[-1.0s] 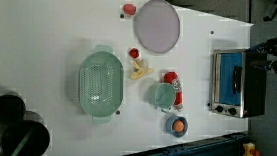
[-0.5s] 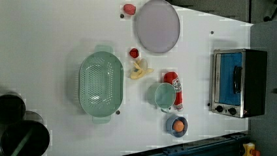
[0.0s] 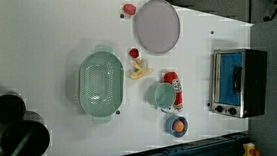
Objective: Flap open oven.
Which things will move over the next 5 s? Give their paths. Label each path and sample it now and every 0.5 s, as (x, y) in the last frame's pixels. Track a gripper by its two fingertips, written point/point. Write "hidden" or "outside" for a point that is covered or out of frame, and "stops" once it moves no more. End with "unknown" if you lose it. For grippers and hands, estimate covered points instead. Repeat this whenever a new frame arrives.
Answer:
blue oven door with black handle: (230, 79) (230, 79) (230, 79) (230, 79) (230, 79) (230, 79) (230, 79) (229, 79) (228, 79) (222, 79) (212, 79)
robot gripper: outside (257, 97)/(257, 99) (260, 93)/(260, 95) (257, 89)/(257, 91) (250, 83)/(250, 85) (241, 81)/(241, 83) (238, 81)/(238, 83) (235, 80)/(235, 82) (231, 79)/(231, 81) (219, 78)/(219, 80) (204, 78)/(204, 80)

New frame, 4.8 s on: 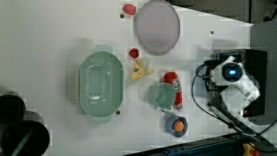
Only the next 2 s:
blue oven door with black handle: (215, 79) (207, 78) stops
robot gripper: (209, 78)/(209, 80) (197, 78)/(197, 80) (193, 75)/(193, 77) (189, 71)/(189, 73) (187, 69)/(187, 71)

